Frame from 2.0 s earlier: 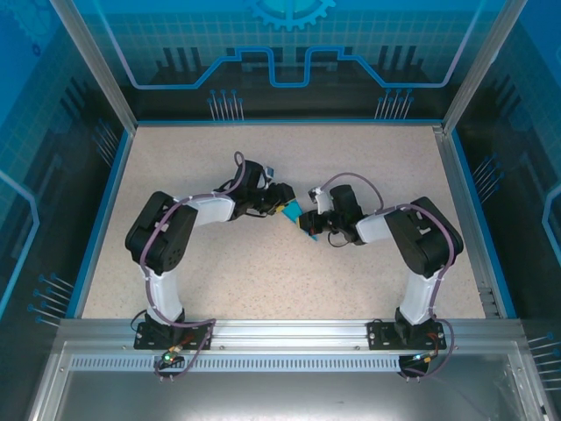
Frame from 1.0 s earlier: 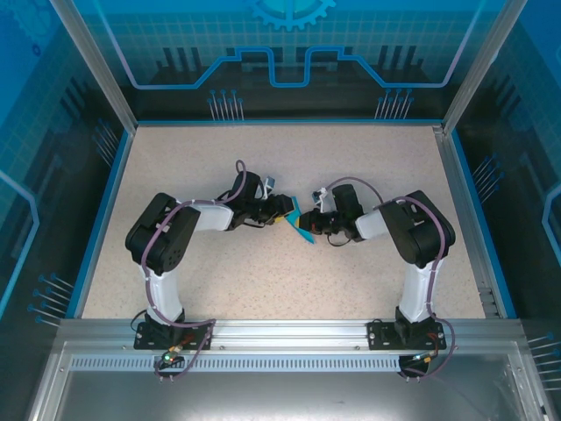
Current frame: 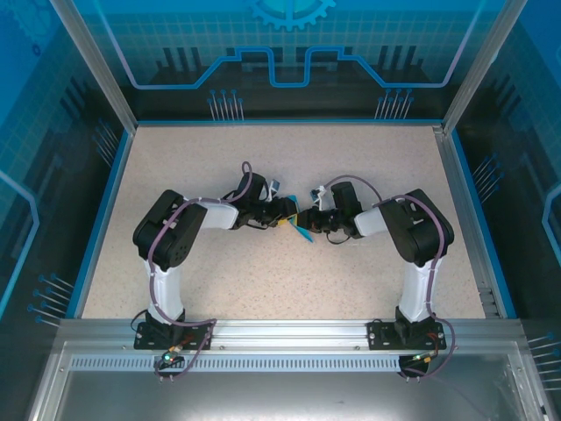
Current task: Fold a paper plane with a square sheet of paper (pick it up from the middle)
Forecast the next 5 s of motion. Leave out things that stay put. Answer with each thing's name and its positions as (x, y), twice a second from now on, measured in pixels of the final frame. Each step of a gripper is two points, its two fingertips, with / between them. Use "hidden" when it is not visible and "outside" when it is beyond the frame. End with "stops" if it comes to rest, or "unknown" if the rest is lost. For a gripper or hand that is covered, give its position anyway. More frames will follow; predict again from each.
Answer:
robot's right gripper: (294, 223)/(296, 224) (295, 224)/(296, 224) (295, 225)/(296, 225) (295, 224)/(296, 224) (297, 225)/(300, 226) (301, 232)/(304, 233) stops

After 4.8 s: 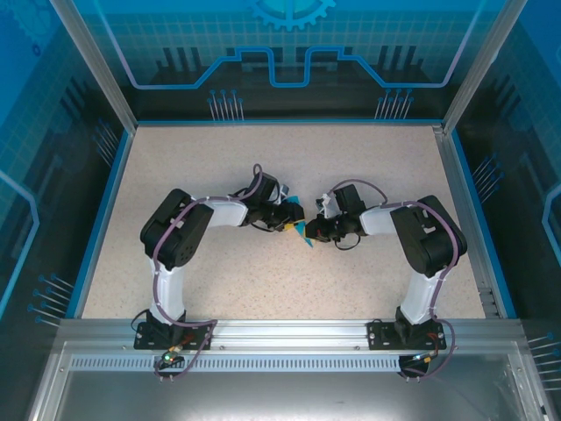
robot's right gripper: (304, 236)/(304, 236) (305, 237)/(308, 238) (308, 241)/(309, 242) (309, 232)/(312, 233) (304, 238)/(306, 239) (306, 240)/(309, 240) (305, 240)/(307, 241) (308, 247)/(310, 247) (304, 234)/(307, 234) (305, 241)/(307, 241) (308, 241)/(309, 241)

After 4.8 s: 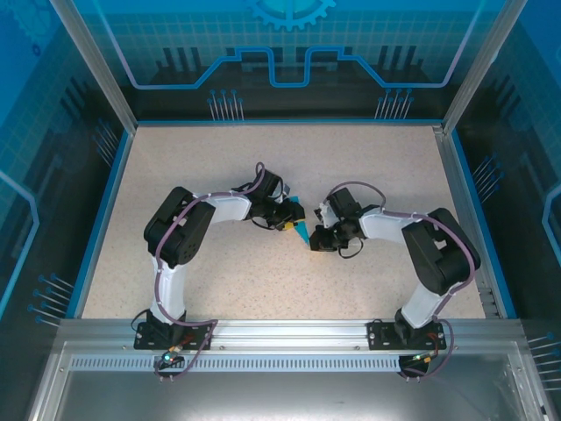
robot's left gripper: (296, 224)/(304, 220) (296, 224)/(304, 220) (297, 221)/(305, 217) (290, 206)/(298, 205) (286, 207)/(294, 206) (284, 208)/(293, 207) (283, 207)/(291, 206) (281, 205)/(290, 203) (280, 196)/(290, 194) (296, 219)/(302, 217) (296, 222)/(301, 221)
robot's right gripper: (311, 248)/(312, 248) (301, 232)/(302, 233) (304, 238)/(304, 238) stops

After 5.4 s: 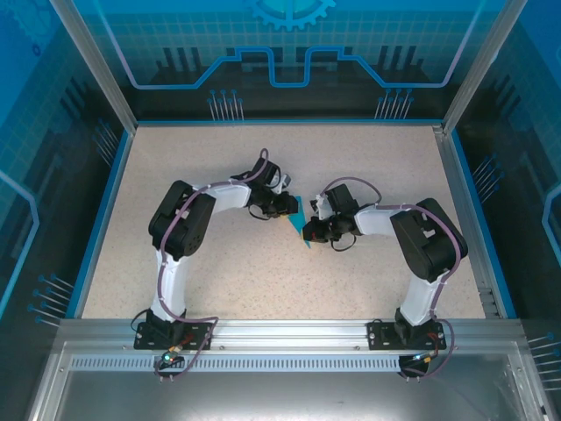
folded teal paper: (295, 217) (295, 217) (297, 217) (297, 218) (297, 218) (297, 218) (297, 218) (299, 217) (309, 215) (320, 213) (318, 219)
robot's left gripper: (290, 213)/(296, 212) (276, 200)/(281, 199) (258, 184)/(266, 181) (264, 193)/(280, 189) (277, 221)/(306, 217) (287, 218)/(309, 213) (287, 221)/(302, 218) (291, 221)/(293, 221) (301, 207)/(301, 207) (310, 211)/(311, 211) (307, 220)/(307, 220)
robot's right gripper: (304, 239)/(304, 239) (305, 239)/(305, 239) (302, 237)/(309, 239) (324, 209)/(341, 213) (344, 215)/(370, 222) (351, 216)/(377, 224) (351, 216)/(376, 225) (351, 217)/(376, 226) (351, 214)/(376, 224) (338, 212)/(355, 219) (314, 214)/(325, 218)

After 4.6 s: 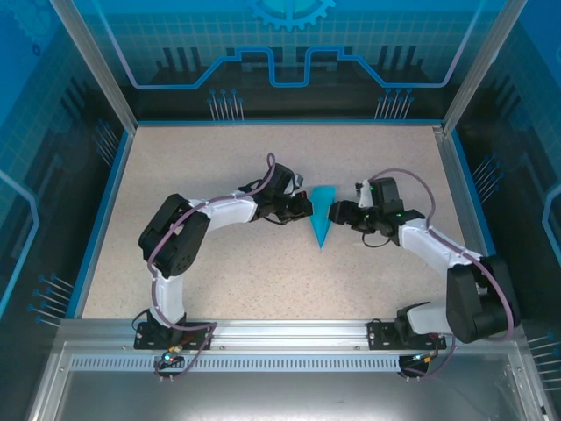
folded teal paper: (322, 212) (316, 221) (315, 223) (312, 225) (310, 225) (309, 225) (309, 225) (309, 225) (309, 226) stops
robot's left gripper: (312, 213)/(312, 213) (306, 221)/(306, 221) (299, 225)/(303, 224) (294, 228)/(299, 226) (290, 229)/(295, 227) stops
robot's right gripper: (330, 214)/(346, 219) (313, 214)/(324, 218) (312, 216)/(324, 220) (311, 220)/(325, 225) (308, 221)/(321, 226) (306, 220)/(319, 225) (304, 227)/(322, 231) (301, 230)/(319, 235) (303, 230)/(323, 234) (297, 235)/(313, 238) (298, 232)/(312, 237)

